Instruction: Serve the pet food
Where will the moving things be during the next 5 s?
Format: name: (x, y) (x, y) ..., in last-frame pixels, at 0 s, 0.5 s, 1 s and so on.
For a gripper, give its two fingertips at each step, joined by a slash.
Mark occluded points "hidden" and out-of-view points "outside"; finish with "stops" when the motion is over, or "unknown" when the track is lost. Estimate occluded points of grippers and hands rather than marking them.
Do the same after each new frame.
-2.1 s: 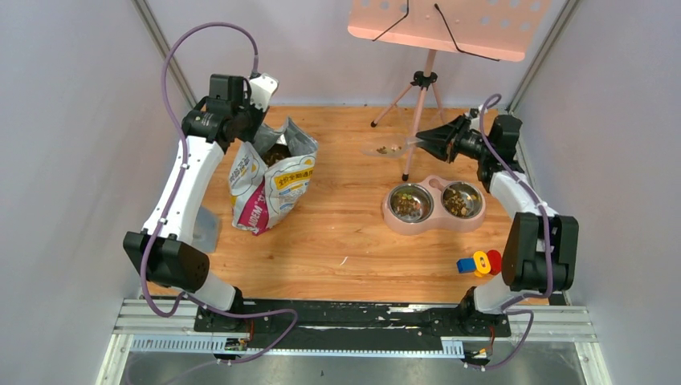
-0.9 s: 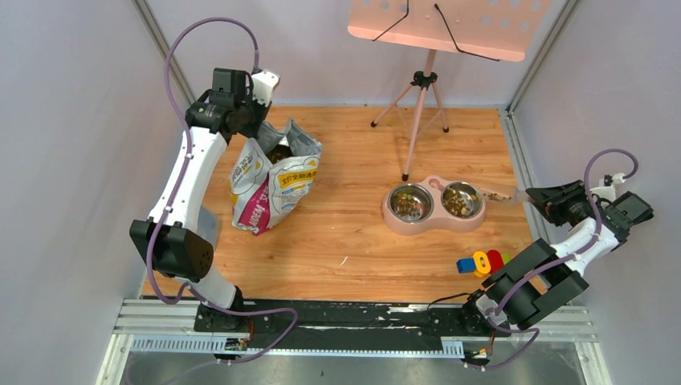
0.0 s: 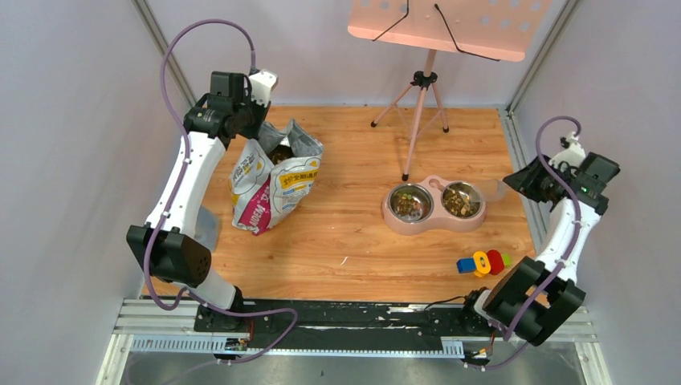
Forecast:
clear plastic scoop: (493, 190) (461, 194) (457, 189) (427, 190) (381, 202) (355, 226) (331, 245) (323, 249) (314, 253) (317, 248) (321, 245)
robot's right gripper: (504, 179)/(510, 182) (458, 183)/(465, 178) (446, 176)/(452, 172) (425, 170)/(431, 168) (386, 181)/(390, 180) (365, 203)/(368, 202) (336, 220)/(338, 220) (317, 227)/(319, 227) (318, 232)/(324, 232) (339, 204)/(349, 199) (333, 162)/(336, 143)

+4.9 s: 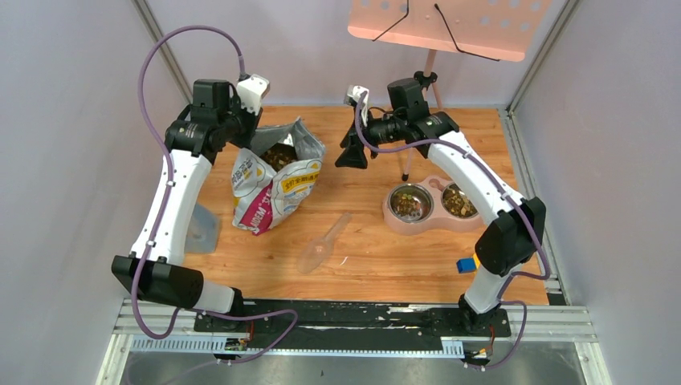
printed pet food bag: (276, 177) (276, 177) (276, 178) (275, 178) (277, 173) (281, 162) (298, 163) (301, 164) stops
robot's left gripper: (255, 133)/(255, 133) (260, 134)/(260, 134) (263, 136)/(263, 136) (262, 135)/(262, 135) (265, 132)/(265, 132) (270, 116)/(270, 116) (297, 96)/(297, 96) (288, 83)/(298, 90) (230, 111)/(254, 139) (248, 144)/(258, 170) (255, 143)/(263, 163)
robot's right gripper: (335, 165)/(339, 148) (310, 165)/(309, 142) (309, 174)/(307, 152) (310, 173)/(309, 156) (307, 169)/(307, 167) (296, 171)/(296, 169) (287, 171)/(287, 170) (287, 170)/(287, 168) stops

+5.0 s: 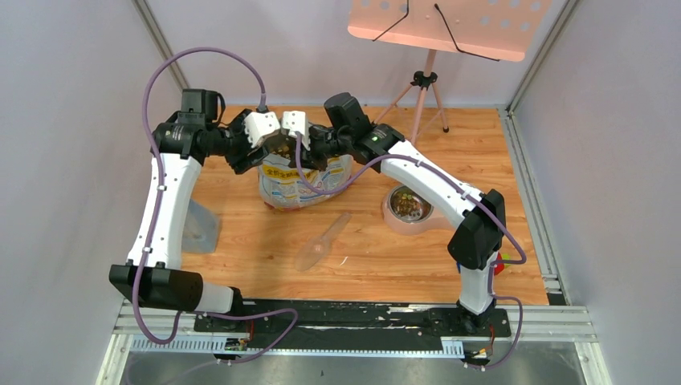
printed pet food bag: (304, 164) (304, 164) (304, 166) (304, 166) (304, 166) (303, 166) (302, 170) (304, 178) (314, 174) stops
robot's left gripper: (255, 143)/(263, 163) (257, 152)/(260, 159) (260, 158)/(260, 158) (258, 158)/(258, 158) (258, 158)/(258, 158) (258, 158)/(258, 158) (247, 154)/(247, 154) (245, 152)/(245, 152) (246, 149)/(253, 158) (266, 144)/(277, 163) (274, 150)/(276, 156)
robot's right gripper: (289, 166)/(289, 165) (288, 165)/(288, 164) (307, 135)/(310, 110) (349, 137)/(351, 115) (347, 144)/(347, 127) (336, 149)/(335, 139) (343, 141)/(343, 140) (350, 142)/(350, 141) (357, 142)/(357, 140) stops

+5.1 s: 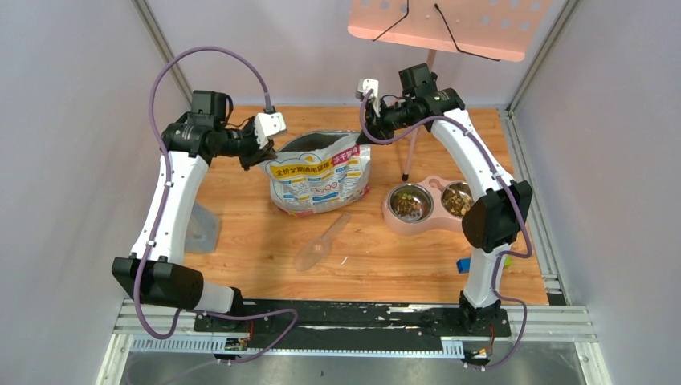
robot's left gripper: (275, 155)/(275, 156) (276, 161)/(276, 161) (276, 160)/(276, 160) (275, 159)/(275, 159) (275, 158)/(275, 158) (271, 147)/(271, 147) (271, 150)/(277, 166) (288, 153)/(291, 163) (295, 164)/(295, 164) (291, 166)/(291, 166) (289, 165)/(289, 165)
robot's right gripper: (358, 141)/(359, 139) (342, 147)/(341, 126) (328, 159)/(324, 135) (306, 163)/(302, 139) (297, 167)/(294, 150) (294, 164)/(292, 150) (296, 163)/(295, 157) (296, 162)/(295, 158) (302, 166)/(301, 142) (329, 165)/(328, 136) (343, 169)/(342, 147)

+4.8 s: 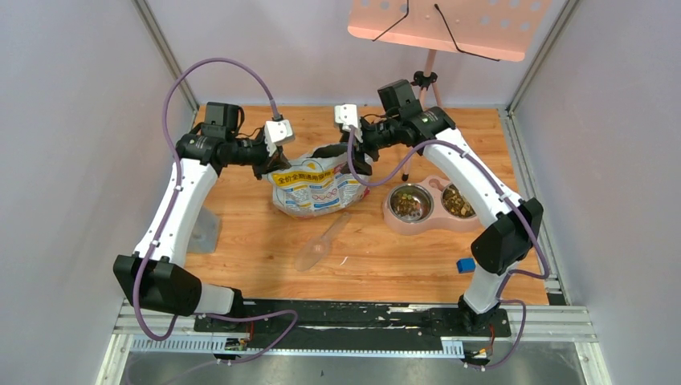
robot's left gripper: (289, 165)/(289, 165) (284, 165)/(284, 165) (290, 154)/(294, 165) (312, 156)/(314, 166) (313, 163)/(313, 163) (314, 163)/(314, 163) (314, 164)/(314, 164) (314, 164)/(314, 164) (324, 158)/(326, 164) stops
robot's right gripper: (341, 172)/(339, 144) (348, 154)/(348, 152) (348, 158)/(348, 157) (348, 158)/(348, 157) (349, 163)/(348, 153) (328, 166)/(326, 154) (321, 162)/(321, 160) (322, 166)/(322, 165) (327, 167)/(326, 157) (344, 161)/(344, 156) (359, 152)/(359, 150)

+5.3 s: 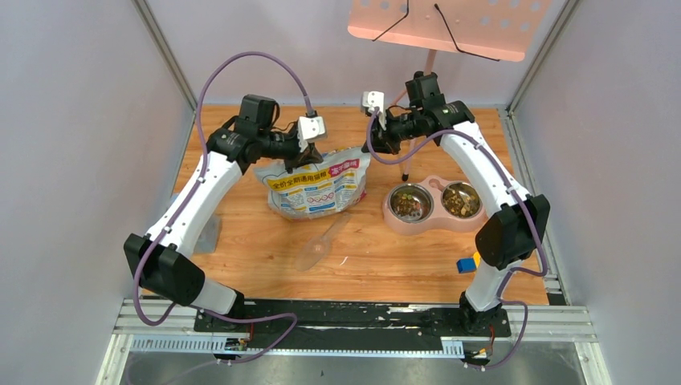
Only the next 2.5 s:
robot's left gripper: (322, 161)/(322, 161) (275, 138)/(284, 154) (266, 164)/(269, 172) (270, 170)/(270, 170) (246, 145)/(264, 162) (211, 117)/(244, 126)
robot's right gripper: (363, 149)/(363, 148) (369, 155)/(371, 144) (396, 145)/(403, 133) (393, 148)/(399, 137) (396, 147)/(408, 136) (425, 130)/(454, 129)

